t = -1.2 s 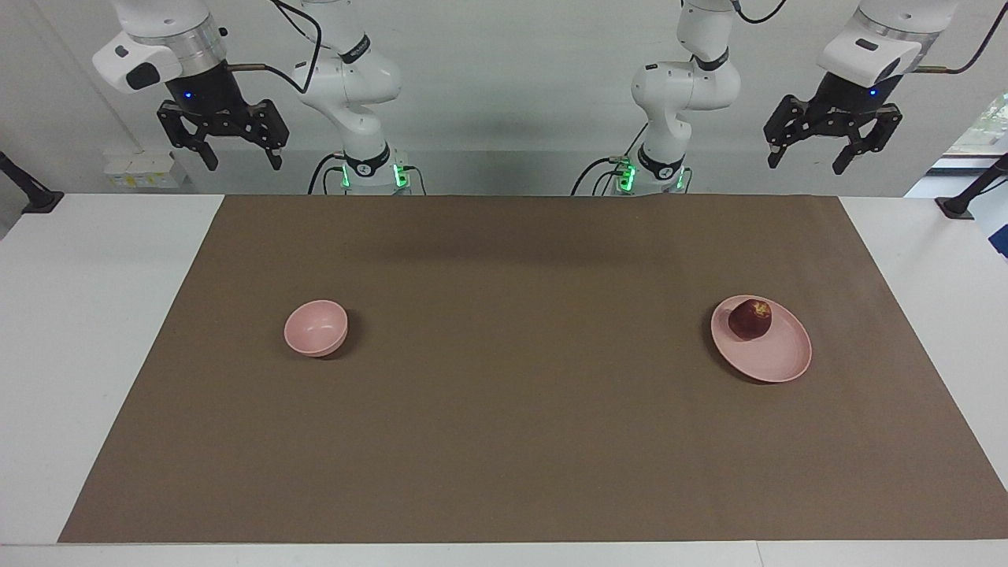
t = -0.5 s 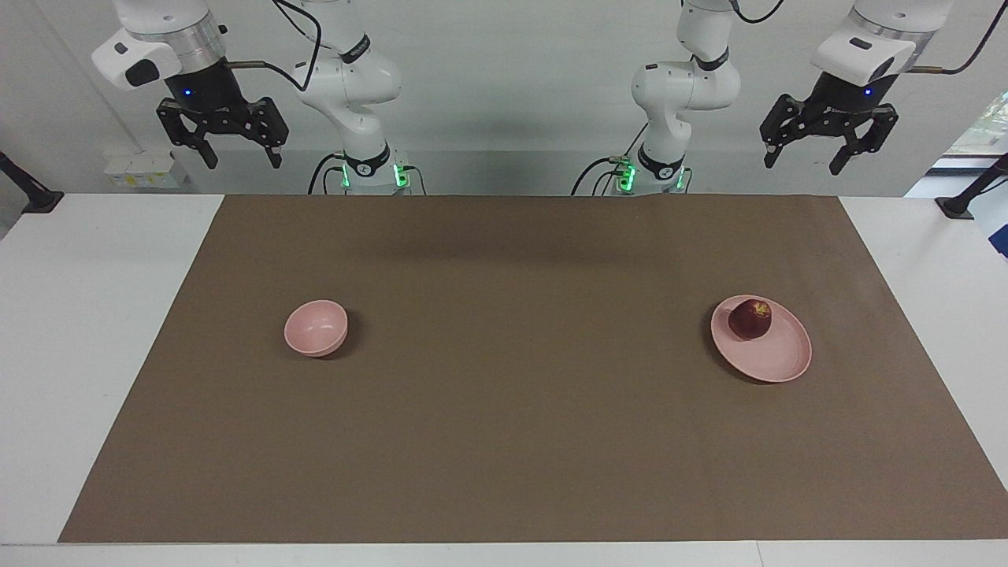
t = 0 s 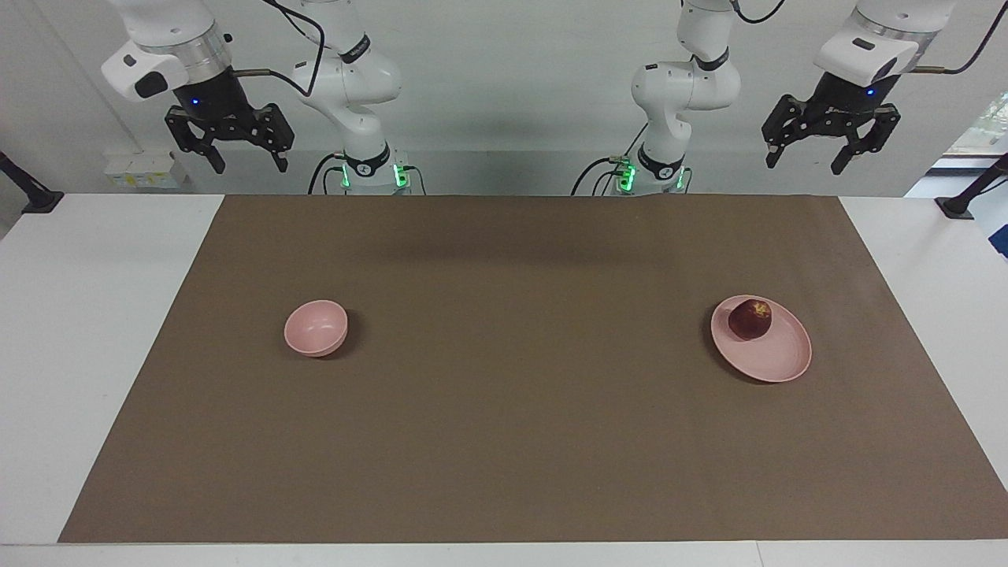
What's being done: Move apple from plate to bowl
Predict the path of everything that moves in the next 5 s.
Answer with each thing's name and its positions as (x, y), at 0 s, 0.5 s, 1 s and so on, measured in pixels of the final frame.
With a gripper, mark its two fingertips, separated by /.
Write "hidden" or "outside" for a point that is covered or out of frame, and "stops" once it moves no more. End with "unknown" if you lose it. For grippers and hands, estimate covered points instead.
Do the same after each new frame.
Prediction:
dark red apple: (750, 318) (750, 318) (750, 318) (750, 318) (750, 318) (750, 319) (754, 316) (734, 303) (666, 294) (592, 288) (556, 274)
robot's left gripper: (774, 164)/(835, 169) (776, 164)/(837, 169) (770, 204)/(828, 209) (769, 263)/(822, 269) (763, 300)/(811, 307) (735, 313)/(778, 320) (740, 317)/(773, 322) (734, 289)/(765, 296) (653, 287)/(681, 296) (582, 277)/(608, 290) (536, 259)/(561, 275)
robot's right gripper: (224, 169)/(282, 168) (232, 178)/(289, 176) (271, 193)/(326, 191) (332, 238)/(379, 237) (410, 275)/(448, 281) (444, 273)/(475, 285) (458, 272)/(487, 286) (485, 263)/(507, 279) (532, 247)/(541, 275) (541, 251)/(543, 285) (546, 255)/(550, 288)

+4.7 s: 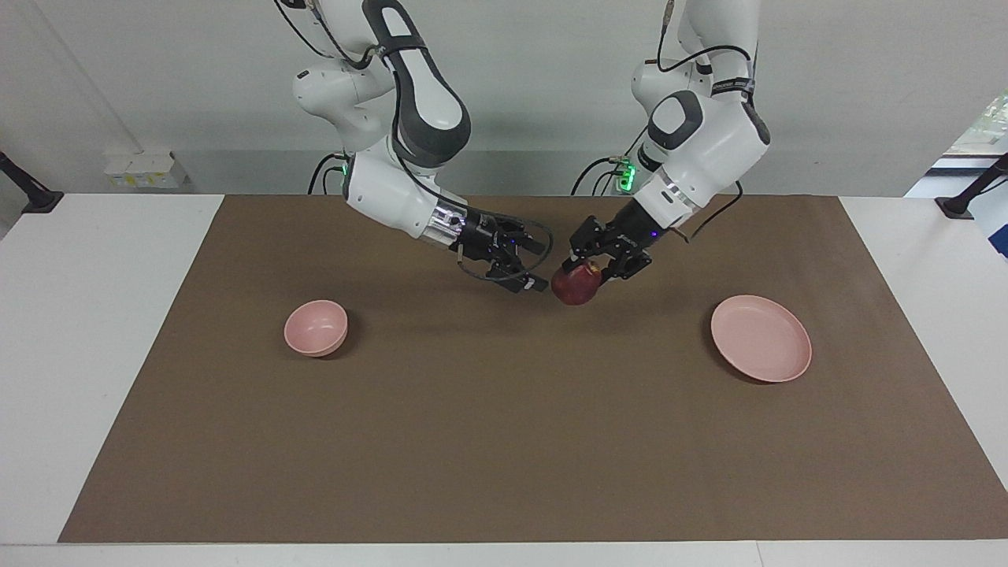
dark red apple: (575, 283) (547, 270) (538, 269) (529, 269) (483, 281) (387, 291) (327, 301) (307, 317) (314, 328) (322, 332) (323, 331)
robot's left gripper: (564, 270)/(590, 284) (533, 257)/(558, 274) (533, 255)/(558, 271) (537, 248)/(572, 272) (580, 265)/(620, 284) (647, 278)/(698, 291) (705, 240)/(763, 249) (759, 198)/(817, 203) (767, 184)/(825, 187) stops
robot's right gripper: (543, 252)/(545, 286) (545, 256)/(549, 289) (545, 260)/(549, 286) (528, 263)/(535, 287) (483, 280)/(501, 297) (371, 292)/(400, 298) (292, 298)/(324, 302) (293, 315)/(324, 319) (290, 321)/(325, 326) (278, 318)/(322, 322) (232, 242)/(285, 246)

